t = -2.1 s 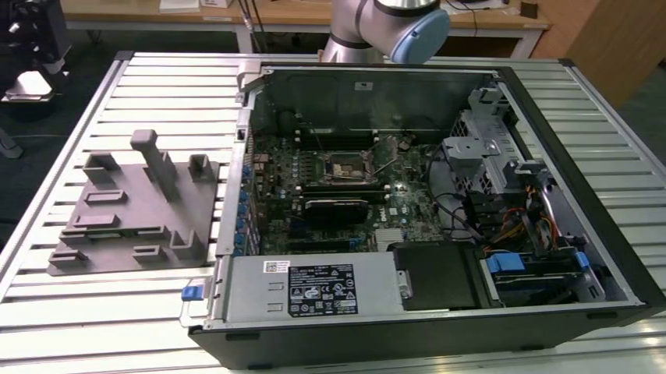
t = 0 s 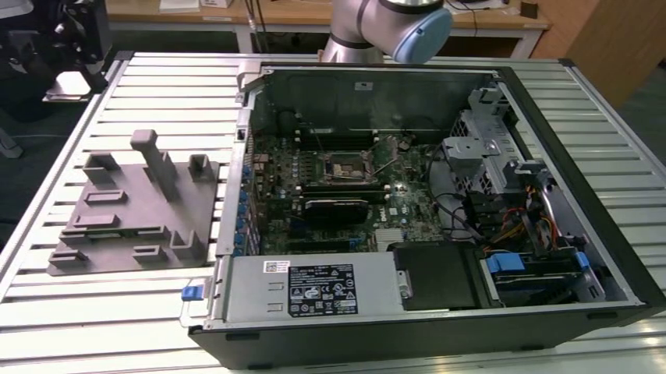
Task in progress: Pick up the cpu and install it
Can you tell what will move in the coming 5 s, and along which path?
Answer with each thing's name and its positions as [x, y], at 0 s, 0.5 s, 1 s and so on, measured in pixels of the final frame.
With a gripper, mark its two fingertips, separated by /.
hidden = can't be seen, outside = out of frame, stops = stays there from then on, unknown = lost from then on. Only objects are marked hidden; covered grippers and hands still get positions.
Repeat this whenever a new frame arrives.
square silver CPU: [71, 85] [80, 85] [90, 85] [102, 85] [110, 84] [118, 84] [125, 84] [132, 83] [143, 83] [151, 83] [159, 82]
gripper: [103, 100]/[63, 99] [112, 100]/[72, 99] [122, 100]/[82, 99] [133, 100]/[93, 99] [141, 99]/[101, 99] [147, 99]/[107, 99] [154, 99]/[115, 99] [162, 99]/[123, 99] [171, 99]/[131, 98] [180, 98]/[140, 98] [187, 98]/[148, 97]

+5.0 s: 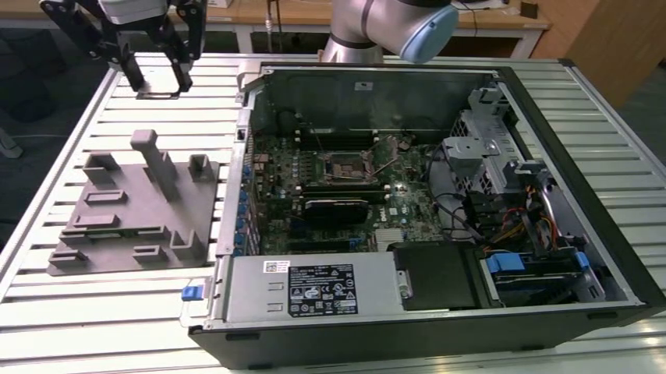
square silver CPU: [159, 82] [168, 82] [177, 81] [186, 81] [197, 81] [208, 80] [219, 80] [231, 79] [239, 79] [245, 79] [254, 79]
gripper: [187, 98]/[148, 97] [194, 97]/[155, 97] [202, 96]/[164, 96] [211, 95]/[173, 95] [224, 95]/[186, 95] [237, 94]/[199, 94] [245, 93]/[208, 92] [254, 92]/[217, 91] [261, 92]/[224, 91] [267, 92]/[231, 91] [275, 92]/[238, 91]

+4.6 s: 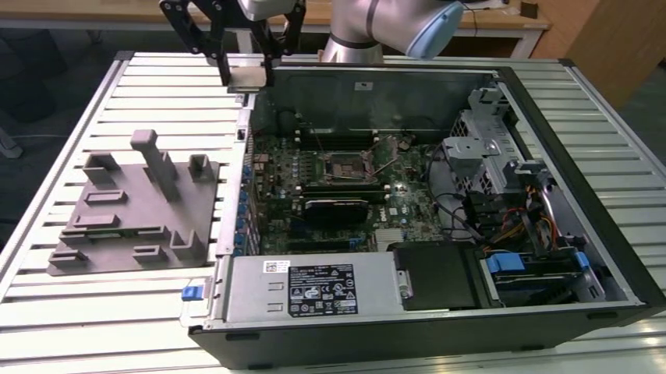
square silver CPU: [247, 79] [255, 79] [264, 78] [273, 78] [283, 77] [292, 77] [302, 77] [315, 77] [328, 77] [342, 77] [356, 77]
gripper: [269, 92]/[232, 91] [276, 92]/[240, 91] [284, 91]/[248, 91] [293, 91]/[257, 91] [302, 91]/[267, 91] [311, 90]/[275, 90] [321, 89]/[286, 89] [334, 89]/[299, 88] [346, 89]/[311, 89] [357, 89]/[323, 89] [370, 89]/[336, 89]

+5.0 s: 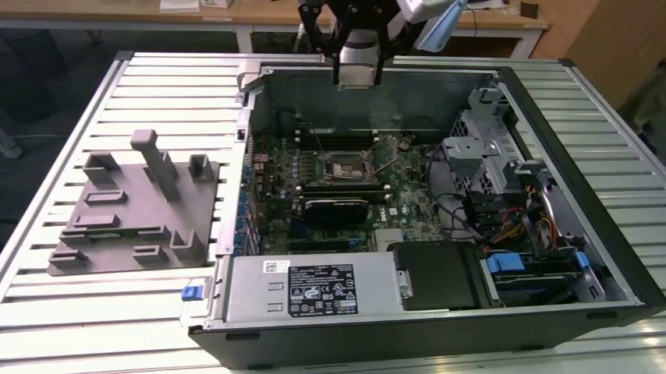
gripper: [370, 89]/[336, 89] [376, 89]/[342, 89] [378, 89]/[344, 89] [379, 90]/[345, 88] stops

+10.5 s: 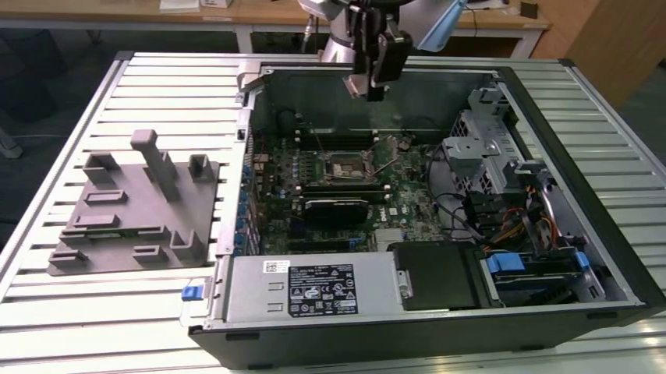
square silver CPU: [363, 84] [363, 85] [363, 86] [363, 87] [363, 88] [363, 92] [362, 96] [361, 100] [361, 104] stops
gripper: [372, 107]/[361, 86] [371, 108]/[362, 86] [369, 108]/[363, 87] [367, 109]/[362, 88] [365, 109]/[360, 88] [364, 113]/[359, 93] [364, 116]/[359, 96] [363, 121]/[358, 100] [362, 124]/[358, 104] [362, 127]/[357, 106] [361, 129]/[357, 109]

